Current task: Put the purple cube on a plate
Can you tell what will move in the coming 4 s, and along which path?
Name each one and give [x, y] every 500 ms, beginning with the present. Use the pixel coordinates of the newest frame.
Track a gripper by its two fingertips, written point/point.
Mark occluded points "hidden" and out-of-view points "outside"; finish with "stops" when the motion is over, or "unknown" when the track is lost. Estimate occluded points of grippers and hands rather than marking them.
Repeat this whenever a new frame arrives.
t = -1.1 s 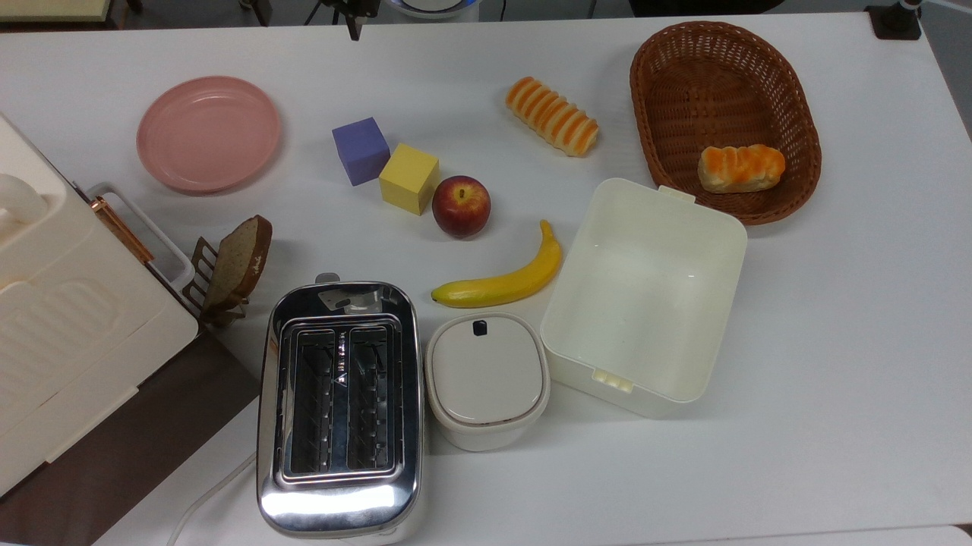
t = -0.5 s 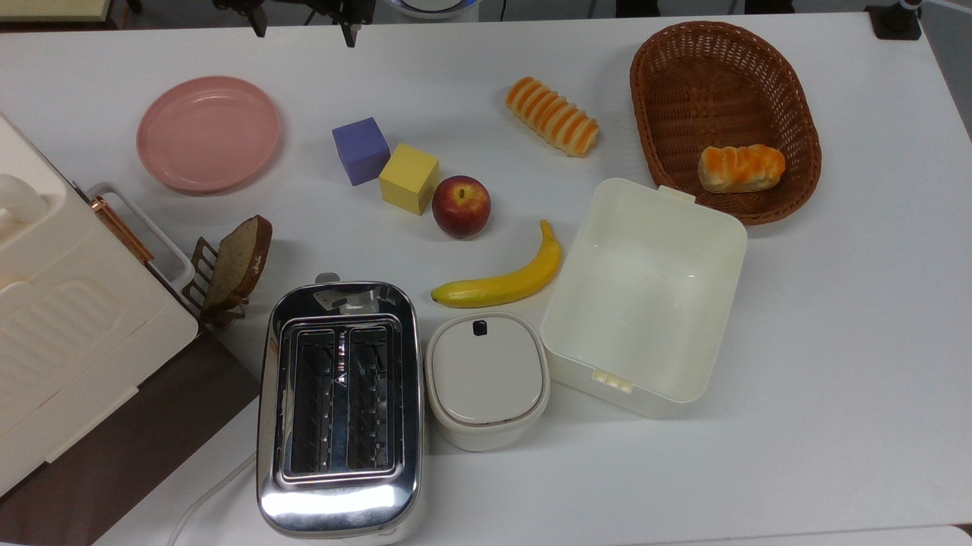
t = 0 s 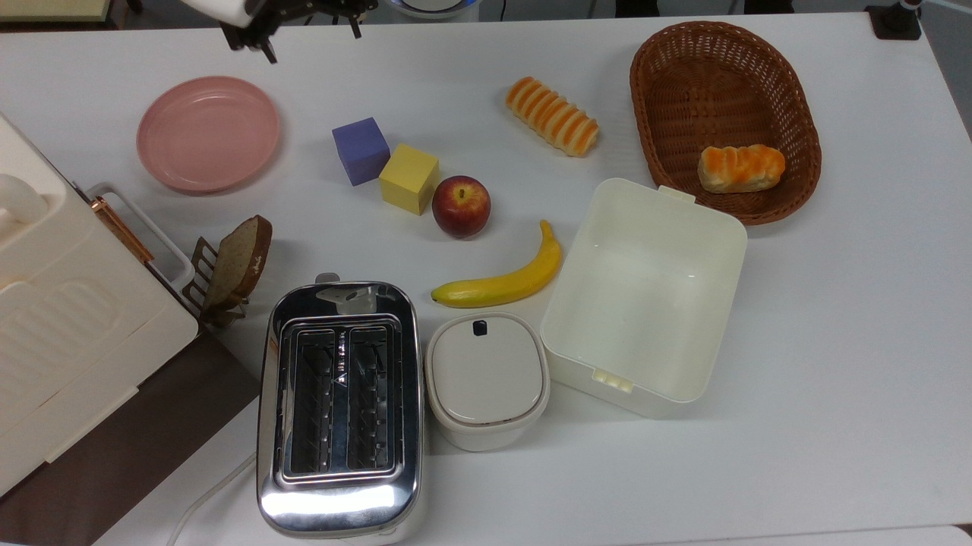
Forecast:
purple cube: [361, 152] [361, 152] [361, 152] [361, 152] [361, 152] [337, 143] [243, 112] [199, 114] [200, 120]
gripper: [277, 54]/[352, 32] [297, 90]/[361, 60] [300, 118]/[359, 91] [308, 127]/[365, 101] [324, 153]/[379, 130] [326, 145]/[363, 130] [211, 109]/[251, 98] [170, 110]/[217, 98] [154, 87]/[222, 77]

